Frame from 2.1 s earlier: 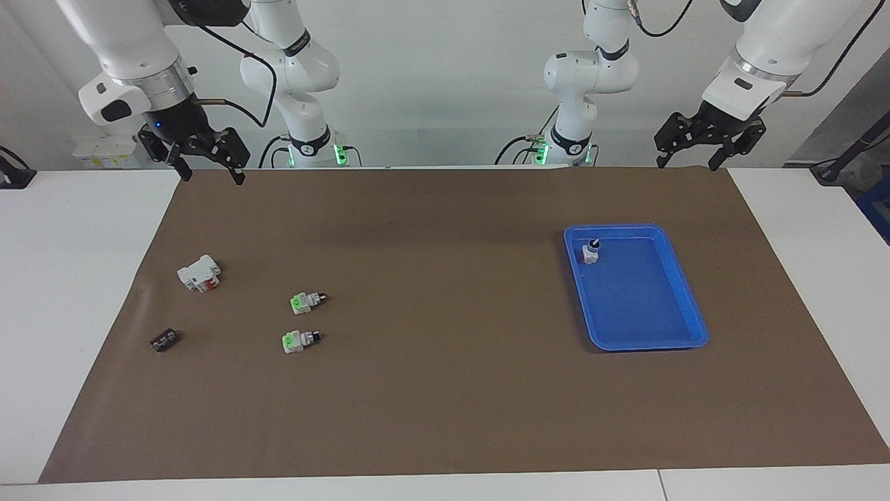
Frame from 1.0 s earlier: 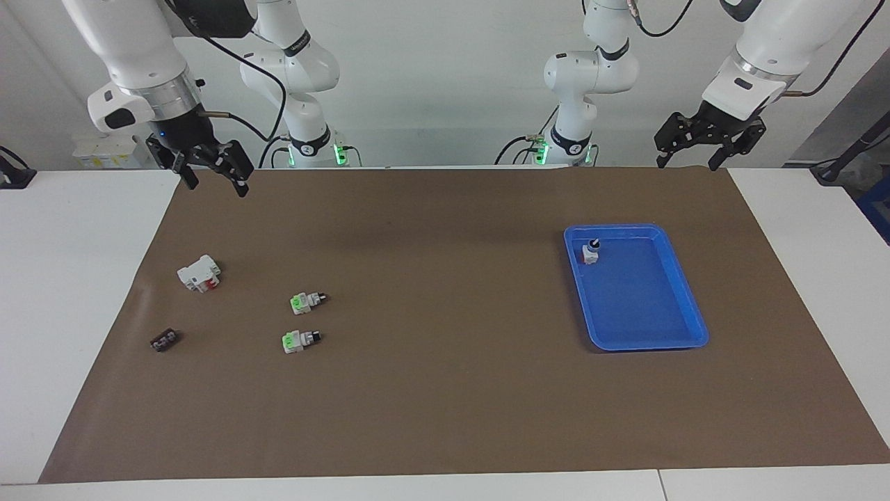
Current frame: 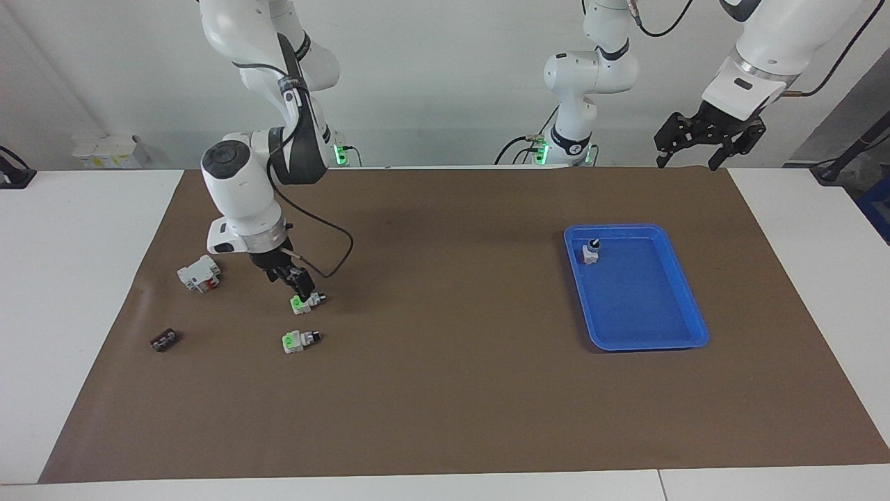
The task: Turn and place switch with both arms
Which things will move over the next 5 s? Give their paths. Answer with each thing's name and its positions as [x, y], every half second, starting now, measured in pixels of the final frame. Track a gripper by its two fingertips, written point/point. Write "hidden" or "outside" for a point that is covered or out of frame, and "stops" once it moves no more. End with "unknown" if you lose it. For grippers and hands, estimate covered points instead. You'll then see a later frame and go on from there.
green and white rotary switch with black knob: [307, 301] [307, 301] [308, 294] [328, 278] [384, 248] [452, 217] [495, 198] [512, 193] [515, 192] stops
robot's left gripper: [662, 163]/[711, 164] [662, 163]/[711, 164] [659, 163]/[708, 165] [657, 163]/[706, 165] [636, 173]/[685, 176] [601, 170]/[641, 180] [560, 165]/[584, 184] [546, 159]/[559, 176] [539, 177]/[552, 192] [534, 179]/[547, 193] [535, 182]/[539, 187]
robot's right gripper: [279, 282]/[303, 305] [287, 284]/[301, 309] [298, 293]/[306, 307] [313, 286]/[319, 298] [383, 250]/[386, 265] [460, 208]/[463, 224] [500, 195]/[502, 212] [512, 195]/[514, 211] [515, 193]/[517, 210] stops

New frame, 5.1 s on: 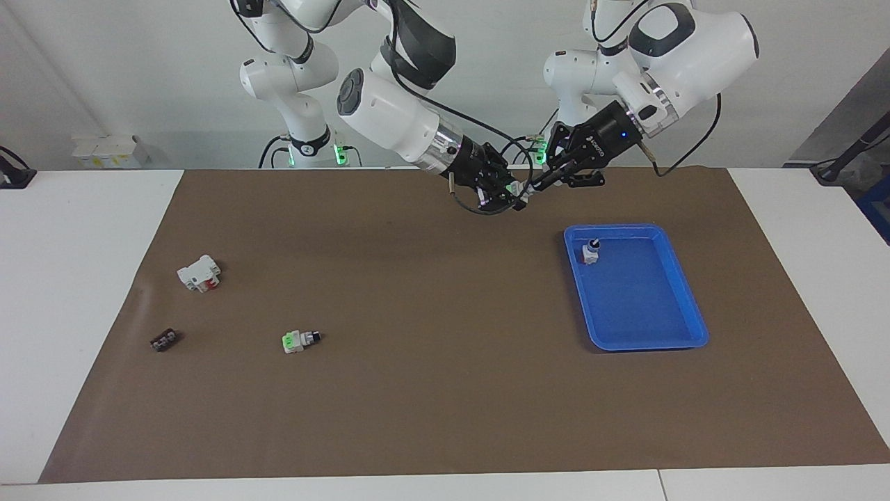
green and white rotary switch with black knob: [519, 189] [517, 184] [515, 176] [515, 172] [514, 168] [511, 165] [526, 175] [573, 192] [614, 212] [628, 239] [621, 256]
robot's left gripper: [535, 183]/[539, 187] [536, 180]/[539, 183] [533, 171]/[535, 172] [535, 168]/[536, 167] [533, 165]/[534, 163] [525, 153]/[526, 152] [529, 155]/[531, 154] [581, 177]/[584, 177] [626, 190]/[629, 191] [637, 232]/[641, 233] [629, 245]/[635, 247]
robot's right gripper: [521, 190]/[523, 206] [521, 187]/[522, 203] [517, 177]/[519, 193] [518, 174]/[520, 189] [516, 170]/[519, 186] [513, 169]/[517, 194] [503, 168]/[510, 202] [451, 191]/[467, 218] [357, 233]/[388, 251] [241, 227]/[284, 236] [167, 179]/[218, 184]

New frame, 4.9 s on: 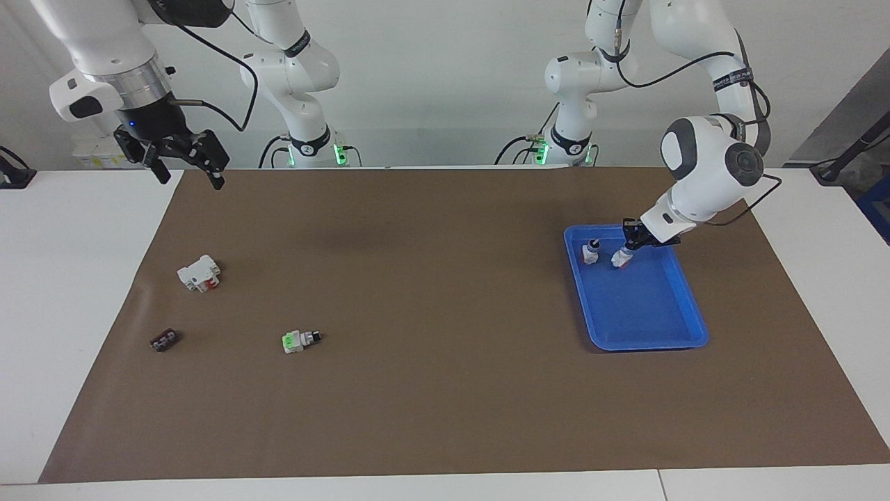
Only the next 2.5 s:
robot's left gripper: [631, 245]/[635, 246] [622, 242]/[653, 250] [644, 221]/[689, 230] [670, 175]/[720, 182] stops

